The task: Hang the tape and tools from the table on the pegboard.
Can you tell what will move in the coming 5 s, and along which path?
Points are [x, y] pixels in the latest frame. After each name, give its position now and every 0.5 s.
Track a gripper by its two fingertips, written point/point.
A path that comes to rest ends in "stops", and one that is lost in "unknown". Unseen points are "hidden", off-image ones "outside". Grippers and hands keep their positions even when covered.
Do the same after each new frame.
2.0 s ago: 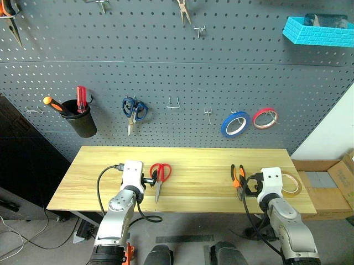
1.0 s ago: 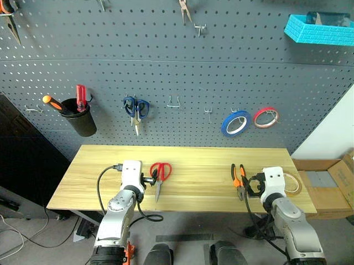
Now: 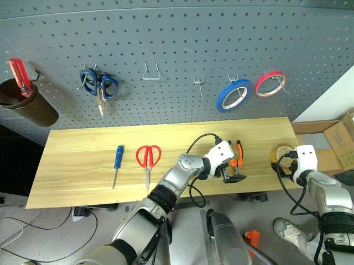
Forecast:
yellow tape roll: [284, 158] [285, 154] [284, 155] [275, 153] [254, 141] [227, 128] [212, 123] [210, 120] [211, 112] [205, 103] [202, 100]
orange and black pliers: [236, 159] [236, 156] [237, 156] [236, 160] [234, 168] [238, 177] [238, 180] [239, 179] [241, 172] [240, 165] [241, 161]
red scissors: [148, 163] [147, 160] [148, 160] [149, 163] [152, 171] [159, 177] [161, 180] [161, 178] [160, 169] [153, 165] [151, 163]
blue screwdriver: [118, 165] [116, 161] [116, 161] [119, 164] [121, 170] hidden hidden [132, 175] [132, 168] [124, 165] [120, 164]
left gripper: [231, 156]/[247, 177] [229, 156]/[245, 176] [230, 152]/[245, 173] [217, 151]/[232, 171] [191, 148]/[206, 166] [169, 139]/[190, 152] [164, 134]/[186, 144] [170, 138]/[190, 151] [175, 162]/[189, 183] [181, 161]/[194, 182] [183, 161]/[197, 181]
right gripper: [272, 164]/[296, 162] [266, 158]/[290, 156] [273, 158]/[287, 157] [264, 162]/[271, 160] [241, 154]/[246, 151] [217, 141]/[222, 138] [203, 141]/[212, 133] [206, 151]/[223, 136] [230, 156]/[248, 153] [236, 155]/[252, 155] [236, 156]/[248, 156]

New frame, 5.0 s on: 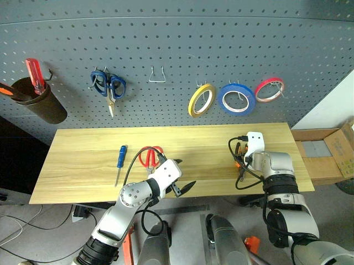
yellow tape roll: [202, 100] [204, 103] [210, 111] [215, 115] [216, 109] [217, 103] [218, 100] [216, 99] [213, 99] [211, 100] [208, 99]
orange and black pliers: [242, 161] [220, 143] [191, 94] [177, 58] [176, 51] [176, 45] [178, 58] [175, 69] [170, 67] [167, 67] [163, 67]
red scissors: [150, 163] [153, 164] [159, 167] [162, 169] [162, 165] [161, 161] [160, 160] [159, 160] [158, 160] [156, 161] [155, 161]
blue screwdriver: [120, 164] [121, 163] hidden hidden hidden hidden hidden hidden hidden [126, 160] [125, 161]
left gripper: [183, 161]/[196, 181] [178, 155]/[194, 174] [159, 142]/[182, 153] [147, 129]/[174, 136] [147, 126]/[174, 131] [147, 122]/[175, 127] [146, 122]/[173, 126] [147, 122]/[174, 126] [147, 130]/[174, 135] [141, 157]/[167, 161] [140, 169]/[163, 172]
right gripper: [238, 156]/[249, 156] [213, 142]/[227, 138] [181, 96]/[200, 88] [165, 62]/[188, 51] [165, 55]/[188, 45] [164, 47]/[187, 39] [167, 60]/[189, 50] [169, 80]/[191, 67] [177, 116]/[196, 93] [185, 166]/[193, 137] [187, 190]/[190, 158]

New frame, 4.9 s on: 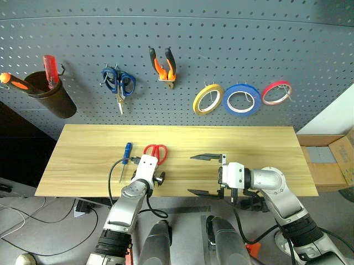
yellow tape roll: [208, 99] [206, 99] [209, 104] [213, 116] [215, 121] [214, 121] [212, 119] [209, 109] [213, 97] [212, 98] [211, 101]
orange and black pliers: [164, 67] [160, 67] [167, 73] [177, 88] [182, 94] [181, 94] [177, 92] [170, 80] [168, 62] [166, 63] [168, 67]
red scissors: [154, 161] [157, 161] [148, 150] [130, 123] [131, 112] [137, 119] [135, 112] [128, 102] [118, 89] [114, 89] [116, 91]
blue screwdriver: [125, 161] [123, 162] [127, 163] [135, 168] [138, 171] [137, 172] [135, 171] [129, 164] [126, 156] hidden hidden
left gripper: [138, 169]/[164, 172] [148, 172]/[154, 173] [139, 160]/[143, 162] [123, 136]/[127, 137] [125, 126]/[129, 127] [133, 131]/[137, 132] [120, 138]/[144, 140] [111, 160]/[138, 161] [113, 148]/[137, 150] [116, 142]/[130, 144] [105, 126]/[111, 127]
right gripper: [188, 190]/[190, 158] [185, 192]/[187, 160] [188, 169]/[196, 137] [183, 145]/[196, 113] [179, 134]/[195, 104] [179, 134]/[195, 103] [179, 144]/[192, 113] [172, 175]/[178, 146] [167, 170]/[173, 140] [172, 164]/[178, 135] [172, 155]/[181, 126]

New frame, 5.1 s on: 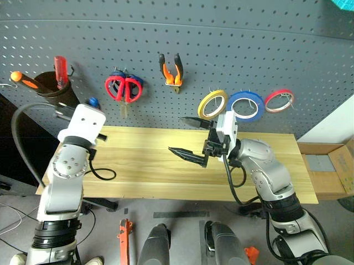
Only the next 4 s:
yellow tape roll: [212, 105] hidden [213, 112] [213, 109] [213, 104] [211, 101] [211, 101] [213, 101] [214, 103]
orange and black pliers: [172, 72] [178, 82] [176, 83] [175, 79] [172, 72] [166, 70] [166, 70] [169, 70] [175, 70]
red scissors: [123, 94] [135, 101] [133, 101] [129, 98] [126, 94] [116, 92] [117, 92] [122, 92] [129, 91]
blue screwdriver: [92, 118] [51, 57] [53, 48] [57, 54] [52, 57] [48, 71] hidden [60, 84] [67, 83]
left gripper: [87, 112]/[94, 113] [44, 45]/[54, 46] [47, 41]/[57, 41] [51, 45]/[61, 45] [44, 43]/[55, 44] [38, 58]/[50, 58] [46, 77]/[60, 77] [35, 79]/[76, 78] [72, 102]/[115, 100]
right gripper: [168, 148]/[180, 119] [142, 111]/[161, 81] [139, 101]/[160, 74] [141, 101]/[163, 74] [145, 96]/[167, 69] [140, 122]/[158, 91] [140, 125]/[157, 93] [144, 126]/[161, 96] [183, 146]/[201, 121]

